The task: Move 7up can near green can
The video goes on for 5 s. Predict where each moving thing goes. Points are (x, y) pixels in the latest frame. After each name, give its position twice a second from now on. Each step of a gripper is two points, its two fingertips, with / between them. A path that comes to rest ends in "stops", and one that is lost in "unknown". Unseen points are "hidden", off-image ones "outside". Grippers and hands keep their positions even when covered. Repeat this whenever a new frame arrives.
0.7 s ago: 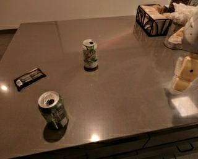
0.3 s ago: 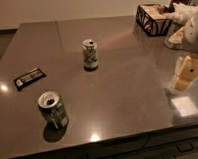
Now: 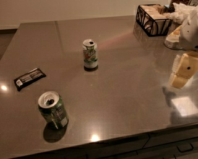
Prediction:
white 7up can: (90, 54) (90, 54) (90, 54) (90, 54) (90, 54) (90, 54) (89, 54) (88, 55) (83, 60) (82, 67) (81, 75)
robot gripper with yellow fingers: (172, 88)/(174, 69) (146, 73)/(150, 56) (121, 65)/(127, 49) (101, 61)/(108, 46) (88, 61)/(97, 44) (86, 59)/(93, 45) (83, 58)/(88, 46) (80, 58)/(84, 47) (76, 64)/(79, 52) (76, 72)/(76, 58) (77, 81)/(75, 64)

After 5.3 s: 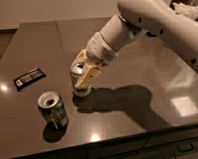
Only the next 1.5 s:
white 7up can: (80, 79) (78, 84) (75, 89) (74, 91)
robot gripper with yellow fingers: (78, 87)/(73, 67) (76, 91)/(70, 72) (74, 97)/(67, 77) (72, 99)/(66, 78)

